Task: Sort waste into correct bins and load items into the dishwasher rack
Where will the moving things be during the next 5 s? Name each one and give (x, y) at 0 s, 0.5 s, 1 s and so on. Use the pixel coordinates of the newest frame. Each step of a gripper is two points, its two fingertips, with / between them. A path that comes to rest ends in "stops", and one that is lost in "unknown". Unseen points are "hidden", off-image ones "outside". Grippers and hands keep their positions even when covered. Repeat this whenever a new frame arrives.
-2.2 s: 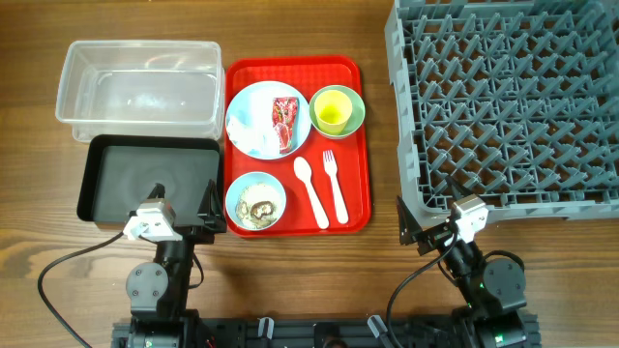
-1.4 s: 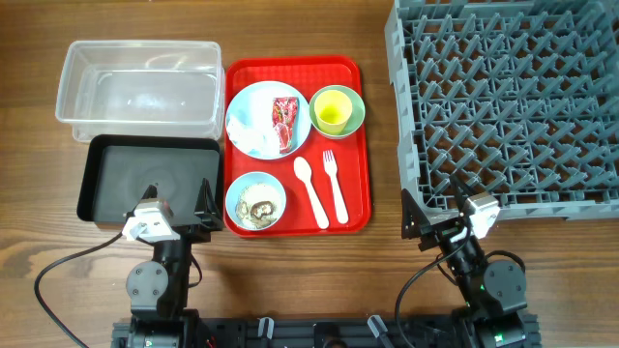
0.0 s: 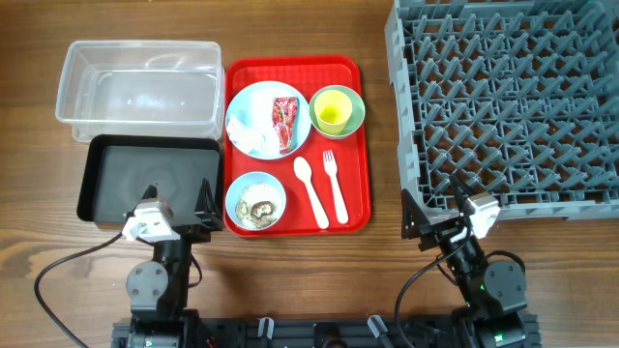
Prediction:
robot's left gripper: (154, 187)/(203, 181) (152, 186)/(201, 179) (168, 180)/(217, 182) (180, 171)/(229, 188) (176, 156)/(226, 157) (229, 193)/(265, 187) (267, 188)/(302, 186) (289, 112)/(325, 111) (305, 105)/(332, 106) (318, 109)/(318, 109) (300, 104)/(300, 104)
robot's right gripper: (404, 191)/(449, 176) (404, 191)/(449, 176) (406, 189)/(446, 178) (408, 194)/(448, 181) (395, 161)/(442, 158) (367, 172)/(404, 170) (390, 188)/(427, 182) (388, 184)/(426, 180) (382, 178)/(421, 177) (381, 176)/(419, 176) (380, 168)/(418, 166)

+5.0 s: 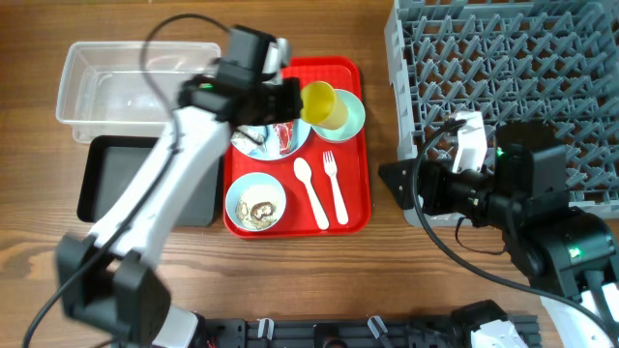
yellow cup: (324, 105) (335, 133) (341, 147) (355, 154) (390, 160) (455, 159) (445, 178) (442, 190) stops
robot's left gripper: (300, 104)/(300, 104) (311, 127)/(311, 127) (313, 138)/(313, 138) (313, 139)/(318, 141) (288, 142)/(317, 139) (279, 150)/(312, 145) (276, 154)/(310, 150) (255, 177)/(293, 172) (267, 194)/(291, 191) (280, 199)/(283, 199) (284, 202)/(284, 202)
robot's right gripper: (380, 168)/(418, 166) (361, 177)/(388, 145) (351, 179)/(360, 142) (352, 178)/(357, 151) (397, 192)/(419, 184) (449, 167)/(481, 177) (434, 181)/(473, 192) (421, 143)/(471, 151) (417, 163)/(462, 163) stops

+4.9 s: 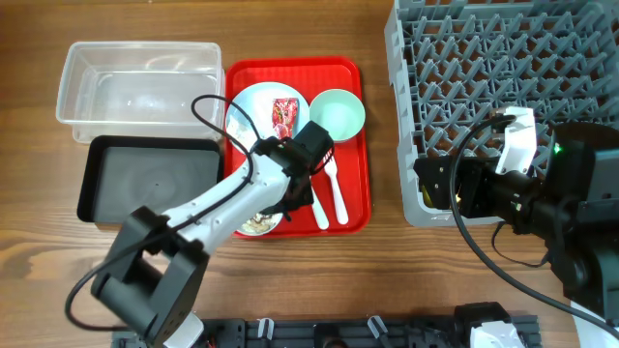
small blue bowl: (254, 206) (233, 181) (196, 168) (198, 167) (195, 167) (190, 166) (229, 179) (260, 202) (262, 209) (266, 203) (268, 201)
rice and food scraps: (256, 213) (234, 188) (184, 185) (182, 198) (183, 197) stops
robot's left gripper: (283, 203)/(283, 203) (250, 167)/(250, 167) (190, 156)/(190, 156) (190, 152)/(190, 152) (177, 157)/(177, 157) (174, 155)/(174, 155) (221, 163)/(221, 163) (285, 203)/(285, 203) (264, 188)/(289, 187) (228, 127)/(262, 119) (251, 143)/(255, 142)

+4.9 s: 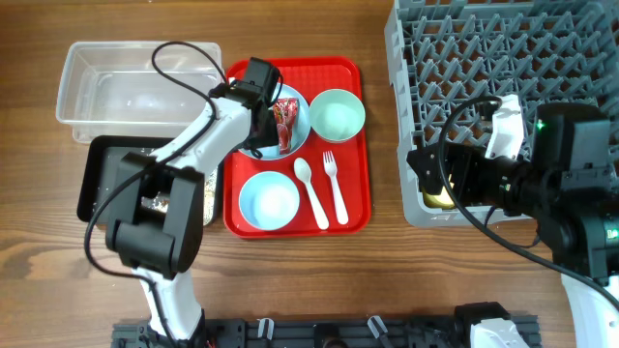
red wrapper: (284, 124) (284, 124) (284, 124) (283, 125) (282, 126) (262, 120) (184, 98) (176, 114) stops
robot's left gripper: (242, 142)/(264, 139) (243, 88)/(244, 87) (172, 75)/(203, 64) (262, 105)/(293, 105) (269, 130)/(291, 130) (273, 136)/(273, 136) (165, 79)/(178, 74) (170, 104)/(210, 90) (263, 174)/(292, 172) (283, 208)/(297, 206) (295, 209)/(304, 209)

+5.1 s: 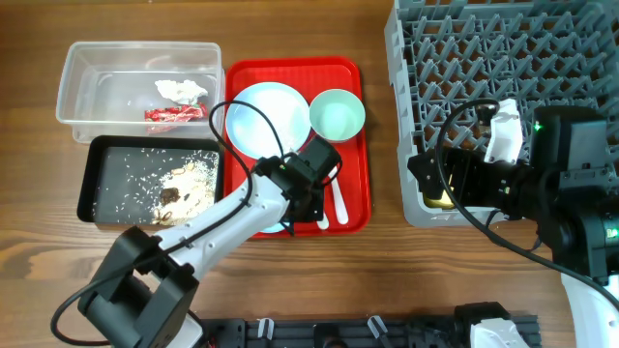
small blue bowl: (269, 204) (261, 208) (228, 173) (208, 161) (229, 177) (250, 193) (256, 196) stops
robot's left gripper: (296, 210)/(304, 210) (291, 212)/(291, 212) (240, 157)/(240, 157) (212, 147)/(212, 147) (266, 165)/(266, 165) (282, 192)/(282, 192) (258, 199)/(291, 196) (201, 172)/(258, 165) (172, 193)/(231, 187) (124, 174)/(181, 157) (148, 187)/(196, 180)

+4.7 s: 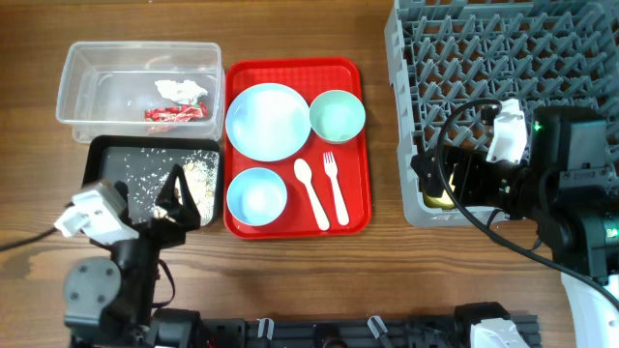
white plastic spoon: (311, 192) (311, 192) (311, 192) (311, 192) (311, 192) (311, 192) (313, 192) (334, 180) (374, 139) (348, 162) (327, 185)
white plastic fork: (336, 187) (336, 187) (336, 187) (336, 187) (336, 187) (336, 187) (336, 187) (336, 187) (336, 187) (327, 193) (319, 199)
robot's left gripper: (126, 181)/(179, 167) (164, 190)/(209, 184) (171, 191)/(214, 186) stops
robot's right gripper: (413, 161)/(461, 167) (413, 161)/(461, 167) (413, 161)/(461, 167) (417, 142)/(464, 152) (323, 194)/(370, 180) (300, 194)/(326, 185) (309, 194)/(319, 190) (322, 178)/(326, 177) (417, 109)/(425, 109) (417, 119)/(426, 119) (335, 163)/(358, 154)

